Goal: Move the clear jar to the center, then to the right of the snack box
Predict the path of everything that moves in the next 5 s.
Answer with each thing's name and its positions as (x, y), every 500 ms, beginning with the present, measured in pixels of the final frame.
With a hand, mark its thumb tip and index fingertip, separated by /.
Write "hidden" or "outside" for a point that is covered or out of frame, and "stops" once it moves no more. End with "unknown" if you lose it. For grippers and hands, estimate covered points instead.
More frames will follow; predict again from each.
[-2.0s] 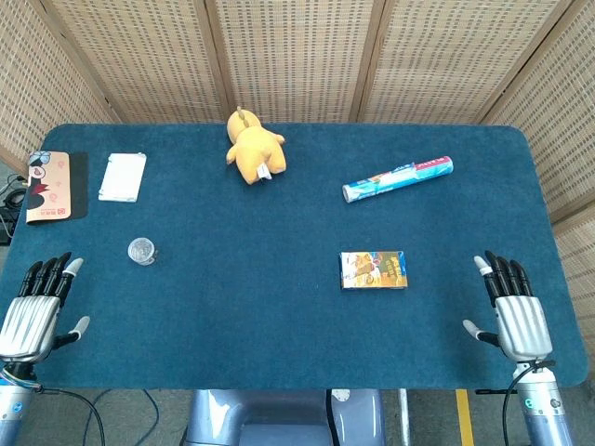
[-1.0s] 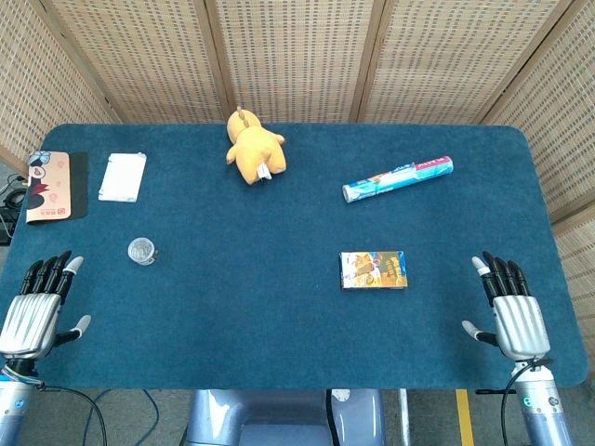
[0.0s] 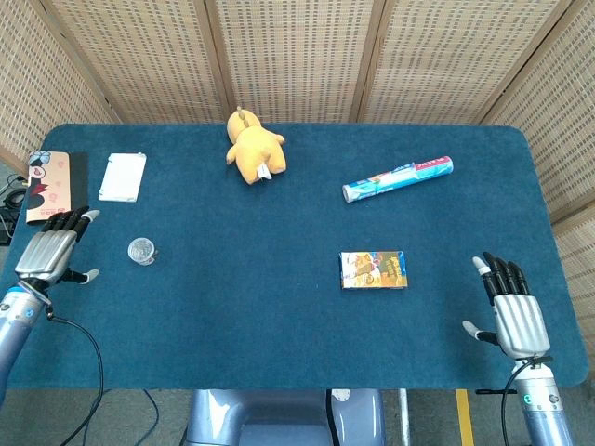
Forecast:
small clear jar: (141, 251) (141, 251) (141, 251) (142, 252) (144, 246) (193, 242) (252, 251) (283, 268) (296, 275) stops
left robot hand: (97, 272)/(97, 213) (115, 274)/(120, 225) (127, 271)/(135, 230) (135, 267)/(141, 233) (139, 261)/(144, 227) (186, 256)/(195, 223) (244, 265)/(258, 230) (273, 283)/(293, 241) (273, 282)/(293, 235) (203, 264)/(211, 208) (108, 307)/(106, 248)
right robot hand: (466, 323)/(475, 259) (466, 323)/(476, 259) (466, 322)/(478, 258) (467, 321)/(479, 257) (467, 321)/(478, 257) (474, 317)/(490, 253) (484, 313)/(505, 248) (490, 311)/(513, 247) (491, 311)/(515, 247) (486, 313)/(506, 249) (472, 311)/(489, 246)

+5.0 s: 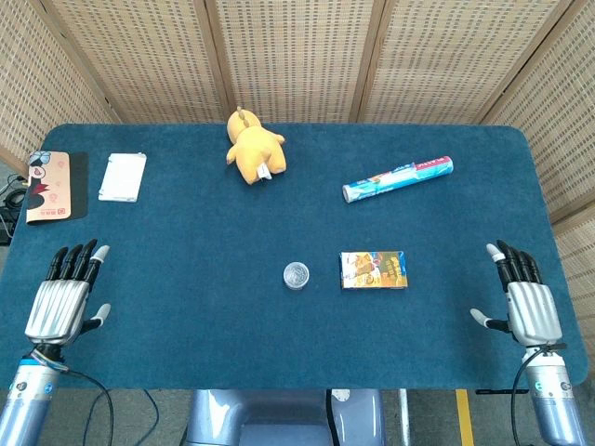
small clear jar: (296, 275) (296, 275) (296, 275) hidden hidden (296, 275) (295, 277) (295, 285) (306, 272) (358, 250) (408, 259)
right robot hand: (472, 311)/(489, 246) (414, 297)/(408, 241) (326, 300)/(305, 249) (295, 294)/(273, 253) (295, 290)/(277, 252) (298, 289)/(287, 253) (299, 289)/(289, 254) (300, 294)/(290, 263) (311, 282)/(301, 249) (364, 261)/(358, 226) (416, 272)/(412, 237)

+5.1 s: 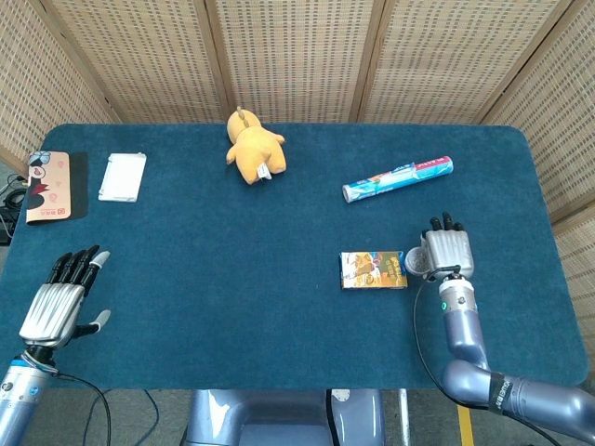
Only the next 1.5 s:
small clear jar: (418, 261) (421, 266) (430, 269) (430, 269)
right robot hand: (426, 274)/(423, 239) (429, 279)/(427, 243) (437, 282)/(434, 247) (445, 281)/(447, 231)

